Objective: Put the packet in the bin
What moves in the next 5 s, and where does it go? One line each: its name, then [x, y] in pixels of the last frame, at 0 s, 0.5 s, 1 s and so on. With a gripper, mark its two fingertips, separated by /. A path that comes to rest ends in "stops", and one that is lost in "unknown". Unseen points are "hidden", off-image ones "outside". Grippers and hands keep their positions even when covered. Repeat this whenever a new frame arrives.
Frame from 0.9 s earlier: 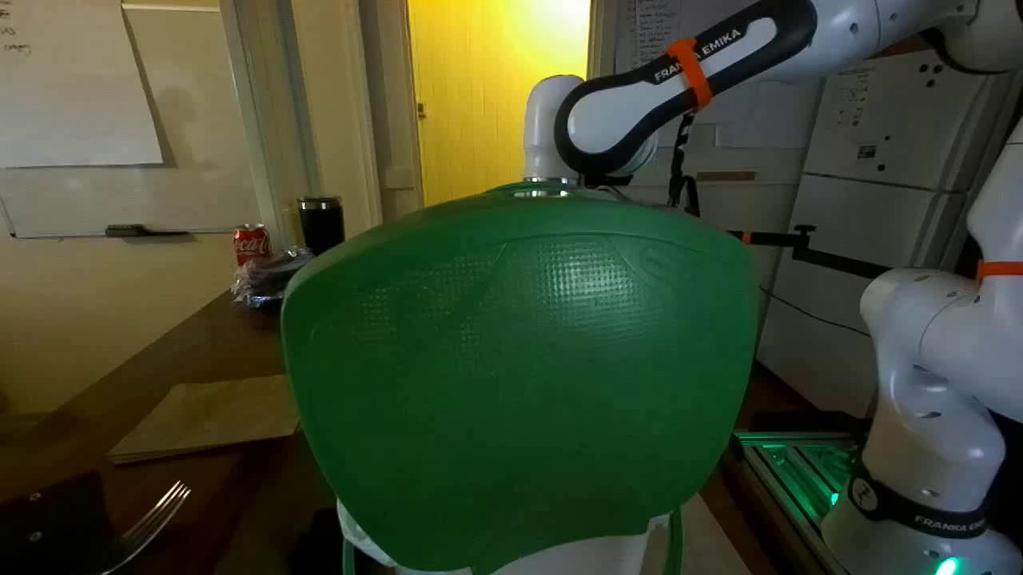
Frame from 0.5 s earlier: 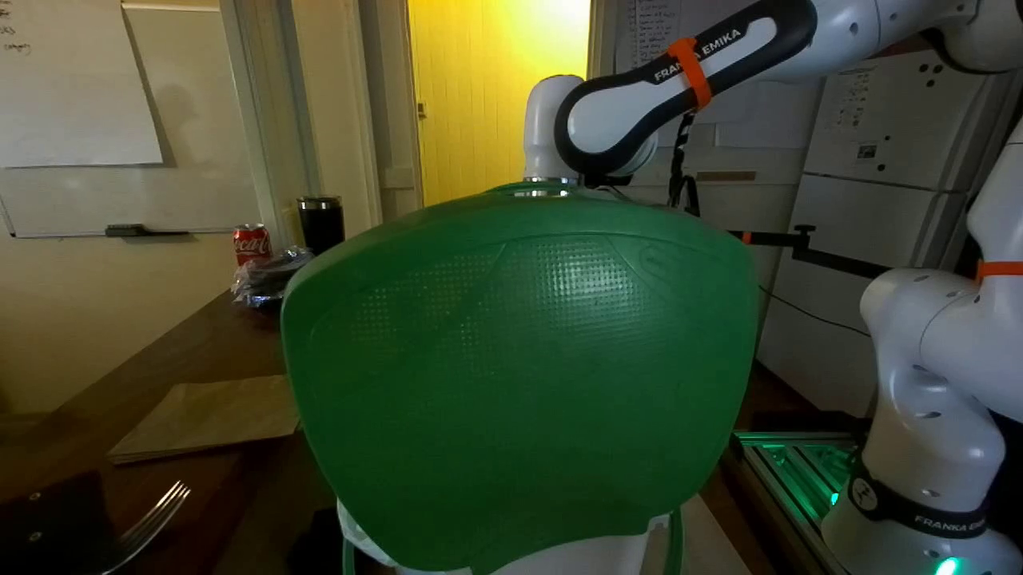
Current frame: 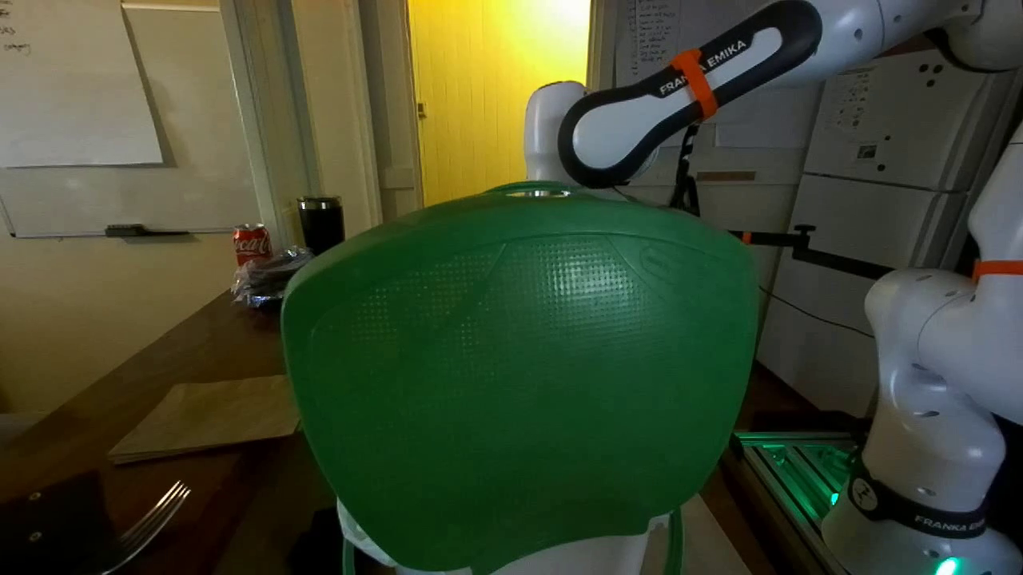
gripper: [556, 319]/[554, 339] [562, 337]/[542, 361] [567, 354]/[541, 375] [554, 362]/[525, 381] [540, 377]/[508, 393] [526, 393]/[508, 402] [530, 386]/[525, 390] [540, 337]/[536, 339] [513, 269]/[511, 271] [462, 246]/[461, 247] [455, 271]/[458, 271]

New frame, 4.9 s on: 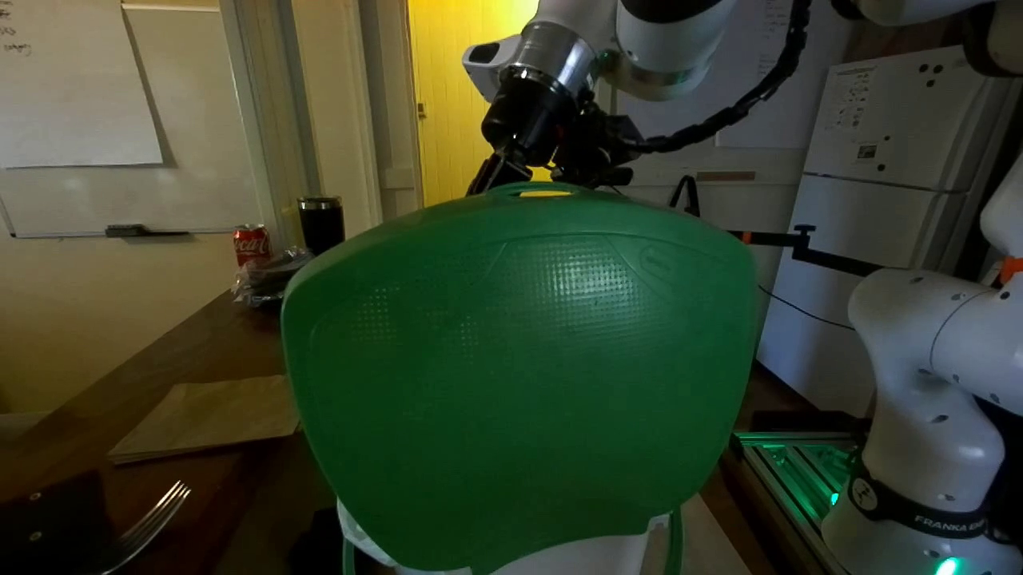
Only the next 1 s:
gripper: [454, 264]/[457, 264] [462, 330]/[468, 331] [460, 356]/[487, 362]

